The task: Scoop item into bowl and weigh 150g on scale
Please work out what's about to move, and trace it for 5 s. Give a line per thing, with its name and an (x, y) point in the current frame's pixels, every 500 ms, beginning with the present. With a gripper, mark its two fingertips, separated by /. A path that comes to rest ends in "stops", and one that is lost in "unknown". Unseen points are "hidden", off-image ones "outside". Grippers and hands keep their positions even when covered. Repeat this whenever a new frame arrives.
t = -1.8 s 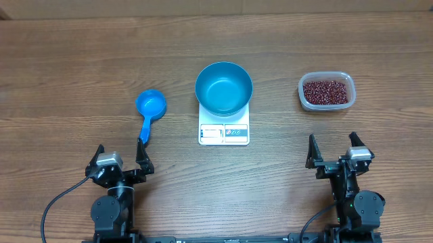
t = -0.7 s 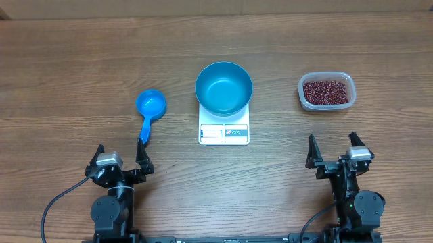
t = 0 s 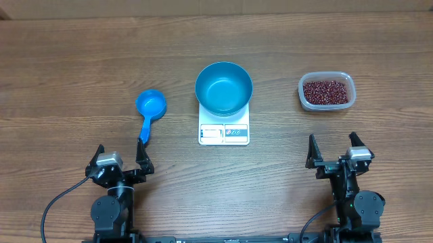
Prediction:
robot's left gripper: (104, 146)/(140, 140) (104, 146)/(140, 140) (104, 146)/(140, 140) (104, 146)/(140, 140) (104, 146)/(140, 140) (108, 145)/(143, 140) (108, 145)/(143, 141) (112, 145)/(148, 142) (94, 140)/(136, 138) (90, 117)/(133, 114) (102, 101)/(142, 97)

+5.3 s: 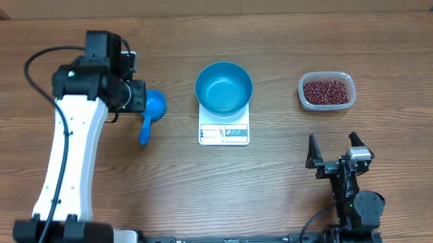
robot's left gripper: (129, 102)/(143, 102) (123, 110)/(158, 109) (128, 119)/(161, 118) (132, 127)/(164, 127) (134, 128)/(165, 128) (136, 126)/(166, 127) (136, 121)/(166, 122) (136, 119)/(167, 120) stops

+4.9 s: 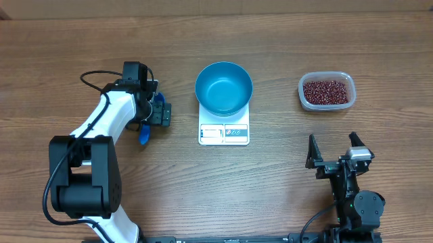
robot's left gripper: (139, 118)/(168, 119) (140, 119)/(167, 120) (140, 122)/(169, 123) (136, 110)/(167, 112) (112, 103)/(144, 100) (117, 100)/(148, 98) (123, 108)/(153, 106) (126, 113)/(155, 110) (129, 112)/(152, 110) (133, 111)/(150, 109) (138, 110)/(147, 109)

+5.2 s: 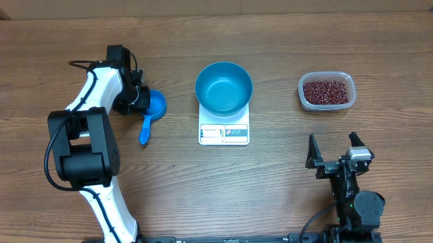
blue measuring scoop: (150, 111) (150, 111) (150, 112) (150, 102) (149, 88) (157, 72) (176, 57) (219, 70) (241, 83) (248, 93) (248, 92)
robot's left gripper: (139, 110)/(146, 109) (143, 109)/(143, 109) (143, 109)/(143, 109) (148, 106)/(148, 106) (143, 86)/(143, 86) (136, 68)/(136, 68) (171, 60)/(172, 60) (218, 72)/(219, 72) (225, 97)/(225, 97) (230, 104)/(230, 103) (232, 105)/(232, 105)

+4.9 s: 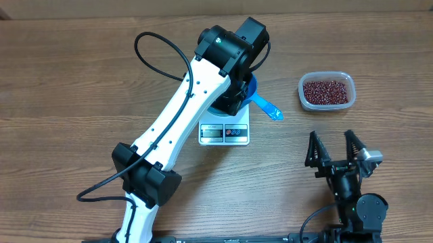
blue measuring scoop: (248, 92) (248, 92) (249, 91) (252, 89) (260, 89) (270, 93) (273, 94) stops
robot's left gripper: (232, 105)/(232, 105) (232, 105)/(232, 105) (234, 104)/(234, 104) (238, 101)/(238, 101) (247, 102)/(247, 101) (257, 106)/(257, 106) (260, 108)/(260, 108) (260, 108)/(260, 108) (260, 108)/(260, 108) (260, 111)/(261, 107) (252, 126)/(267, 92)
robot's right gripper: (314, 133)/(346, 131) (312, 123)/(338, 123) (283, 99)/(291, 98) (279, 98)/(282, 105) (278, 100)/(281, 107) (280, 100)/(281, 105) (281, 100)/(282, 102) stops

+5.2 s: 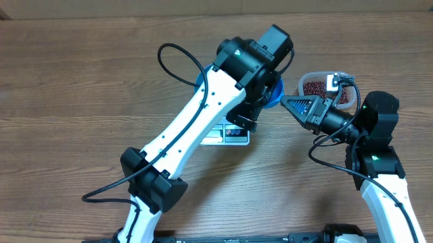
blue measuring scoop: (274, 95) (276, 92) (280, 91) (307, 93) (337, 93) (353, 79) (355, 77) (354, 79) (350, 81) (346, 83) (344, 86)
robot's left gripper: (249, 124)/(264, 90) (244, 113)/(263, 80) (239, 92)/(268, 63) (196, 82)/(233, 57) (177, 84)/(215, 62) (174, 85)/(213, 64) (174, 85)/(213, 63) (169, 82)/(209, 62) (160, 76)/(202, 61) stops
robot's right gripper: (283, 100)/(283, 100) (285, 99)/(285, 99) (288, 99)/(288, 99) (296, 112)/(296, 112) (341, 99)/(341, 99) (353, 74)/(353, 74) (356, 70)/(356, 70) (352, 75)/(352, 75) (344, 77)/(344, 77) (341, 78)/(341, 78) (341, 81)/(341, 81)

